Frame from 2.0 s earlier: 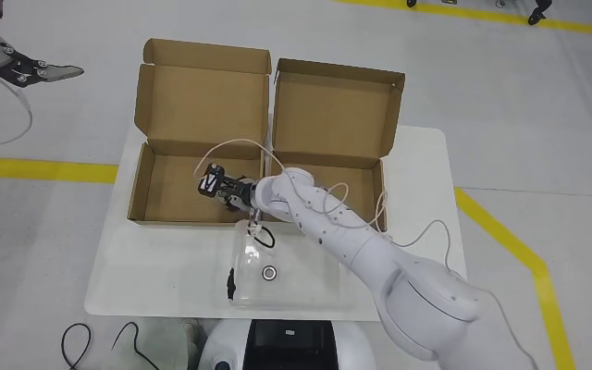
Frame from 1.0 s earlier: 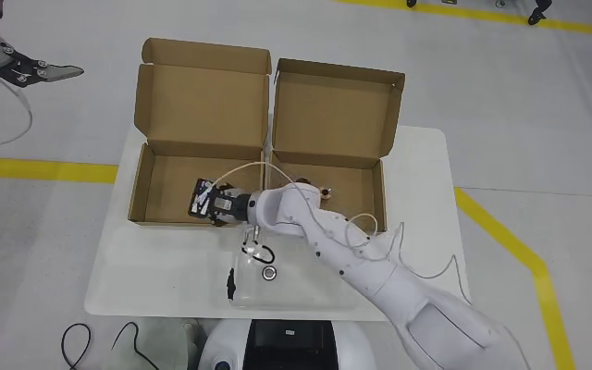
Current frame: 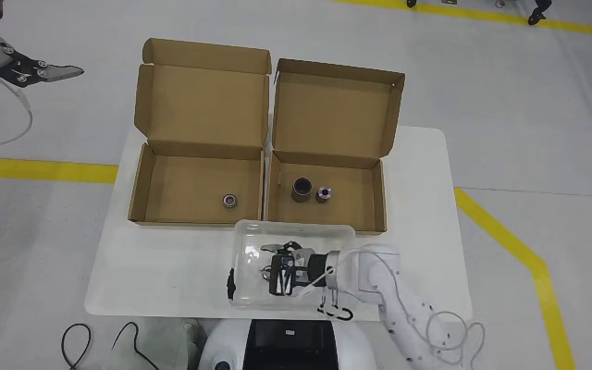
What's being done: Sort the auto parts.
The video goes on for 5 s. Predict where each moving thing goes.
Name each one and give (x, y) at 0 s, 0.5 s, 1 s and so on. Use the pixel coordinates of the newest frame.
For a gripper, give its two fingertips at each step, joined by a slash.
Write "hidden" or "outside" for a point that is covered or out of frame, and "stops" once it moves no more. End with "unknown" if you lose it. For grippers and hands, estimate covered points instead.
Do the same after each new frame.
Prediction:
round metal bearing: (269, 273) (269, 273) (269, 273) hidden hidden (259, 261) (251, 243) (252, 216) (245, 189) (244, 168) (242, 165)
robot's right gripper: (261, 278)/(263, 252) (265, 287)/(265, 264) (266, 290)/(266, 265) (268, 289)/(268, 263) (265, 273)/(265, 266) (257, 270)/(257, 263) (247, 254)/(248, 246) (248, 229)/(250, 219) (239, 200)/(241, 189) (237, 183)/(241, 170) (237, 180)/(240, 167)

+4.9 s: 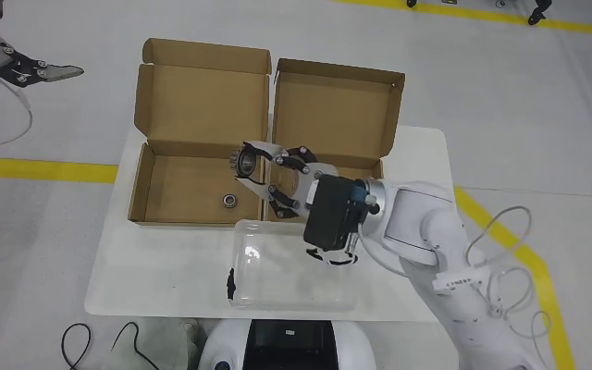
round metal bearing: (243, 163) (239, 174) (237, 184) hidden hidden hidden hidden hidden hidden hidden hidden
robot's right gripper: (237, 180)/(241, 166) (231, 190)/(234, 178) (232, 194)/(235, 186) (230, 199)/(233, 192) (230, 200)/(232, 194) (229, 192)/(231, 186) (232, 190)/(234, 184) (223, 193)/(233, 171) (199, 195)/(207, 170) (199, 204)/(208, 177) (231, 213)/(244, 185)

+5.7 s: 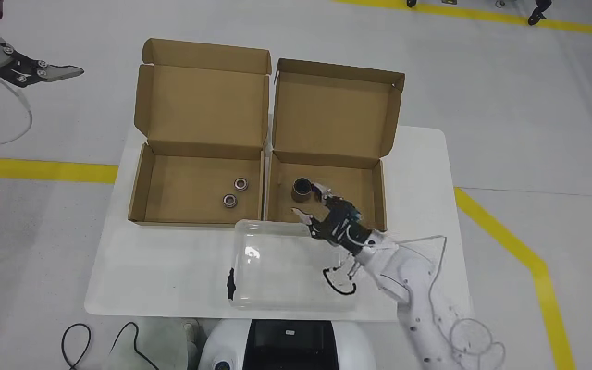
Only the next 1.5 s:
robot's right gripper: (289, 215)/(308, 189) (332, 217)/(359, 192) (368, 237)/(424, 204) (397, 252)/(462, 225)

